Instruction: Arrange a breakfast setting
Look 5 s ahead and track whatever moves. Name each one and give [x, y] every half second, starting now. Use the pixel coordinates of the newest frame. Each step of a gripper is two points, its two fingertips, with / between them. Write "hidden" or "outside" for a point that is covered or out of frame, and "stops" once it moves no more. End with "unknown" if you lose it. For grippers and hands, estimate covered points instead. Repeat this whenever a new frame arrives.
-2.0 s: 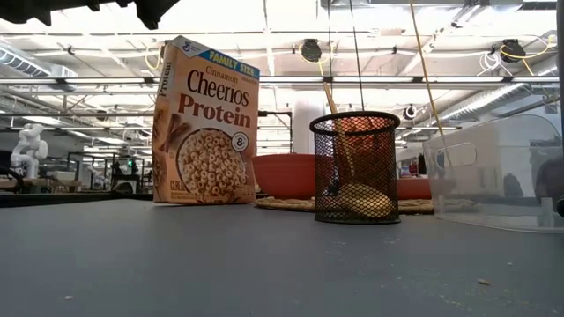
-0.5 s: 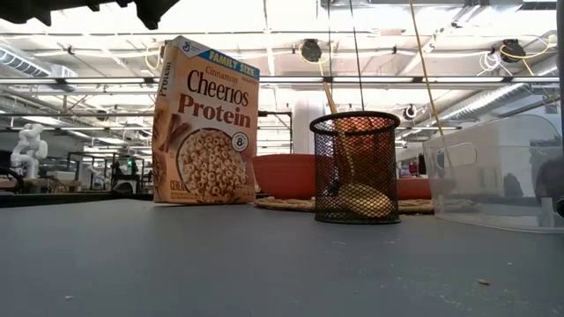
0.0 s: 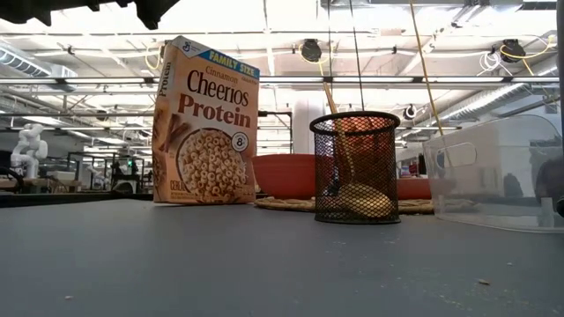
light brown ring donut: hidden hidden [502, 0] [454, 13] [423, 57] [406, 110] [400, 144] [400, 161] [399, 165] [399, 166] hidden
robot's right gripper: outside outside outside outside [433, 34]/[432, 35] [414, 97]/[414, 97] [408, 130]/[408, 129] [406, 152]/[406, 151] [413, 163]/[412, 162] stops

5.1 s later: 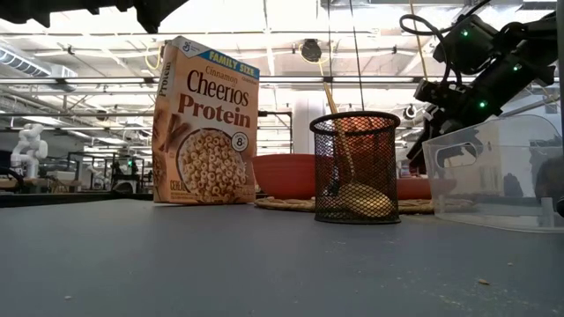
robot's left gripper: outside outside outside [195, 7]/outside stops
robot's right gripper: [413, 165]/[411, 158] [413, 166]/[411, 157] [406, 149]/[408, 144] [399, 94]/[400, 100] [405, 36]/[407, 51] [407, 33]/[407, 49] outside/[411, 15] outside/[481, 22] [528, 51]/[560, 73] [542, 88]/outside [538, 86]/[556, 107]

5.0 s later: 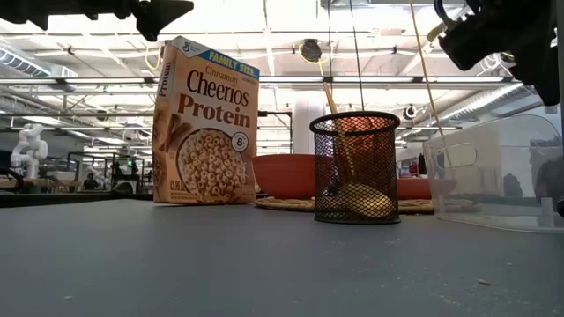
dark reddish-brown pastry: [555, 181] [555, 181] [555, 181] [555, 181] [555, 181] [555, 181] [555, 181] [558, 182] [561, 183] [561, 182] [560, 164]
robot's right gripper: [538, 86]/[556, 107] [532, 83]/[549, 106] [527, 78]/[556, 109] [521, 75]/[550, 110] [541, 107]/outside [545, 138]/outside [550, 156]/outside [561, 175]/outside [562, 184]/outside [560, 183]/outside [561, 160]/outside

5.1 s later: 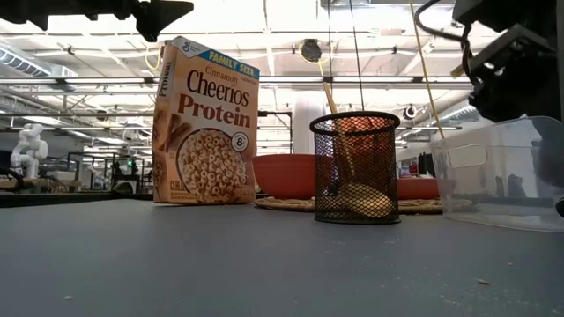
dark reddish-brown pastry: [560, 160] [554, 114] [526, 72] [447, 49] [390, 22] [341, 5] [319, 19] [307, 16] stops
robot's left gripper: [195, 6]/outside [195, 6]/outside [195, 5]/outside [195, 3]/outside outside outside [256, 17]/outside [296, 28]/outside [298, 31]/[303, 7] stops
robot's right gripper: [556, 151]/outside [545, 101]/outside [509, 60]/[552, 98] [440, 33]/[456, 76] outside/[382, 15] outside/[347, 16] [321, 2]/[320, 39] [312, 2]/[309, 39] stops

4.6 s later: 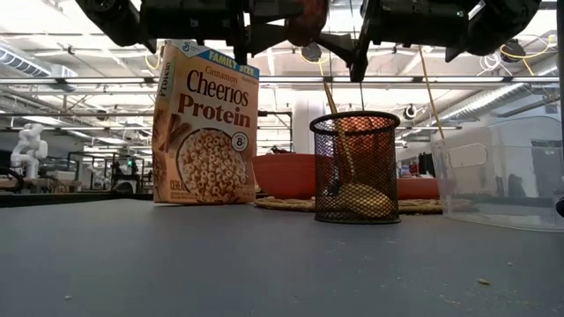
dark reddish-brown pastry: [307, 16] [307, 16] [307, 16] [307, 16] [307, 18] [307, 22] [306, 31] [306, 39] stops
robot's left gripper: [298, 29]/[302, 9] [298, 29]/[302, 9] [298, 29]/[302, 9] [298, 31]/[302, 10] [298, 33]/[302, 12] [298, 41]/[302, 19] [297, 52]/[301, 31] stops
robot's right gripper: [312, 0]/[309, 39] outside/[308, 42] outside/[308, 46] outside/[325, 18] outside outside outside outside/[313, 5] [312, 12]/[301, 30] [308, 20]/[300, 39] [306, 28]/[298, 47]

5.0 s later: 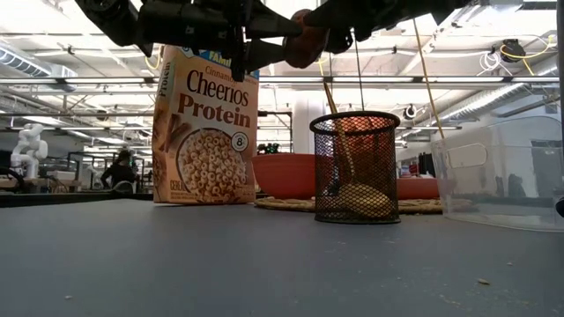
dark reddish-brown pastry: [306, 39] [305, 38] [305, 37] [305, 37] [317, 18] [323, 41] [332, 108] [333, 126] [334, 144] [335, 156] [337, 162]
robot's left gripper: [297, 52]/[301, 31] [297, 52]/[301, 31] [297, 51]/[301, 31] [296, 55]/[302, 27] [288, 89]/[295, 62] [287, 94]/[290, 63] stops
robot's right gripper: [306, 28]/[298, 47] [303, 30]/[298, 45] [302, 29]/[298, 43] [303, 29]/[298, 43] [316, 12]/[311, 29] [320, 31]/[322, 42] [324, 101]/[333, 107] [326, 136]/[337, 139] [323, 132]/[340, 136] [331, 145]/[350, 148] [330, 167]/[350, 168]

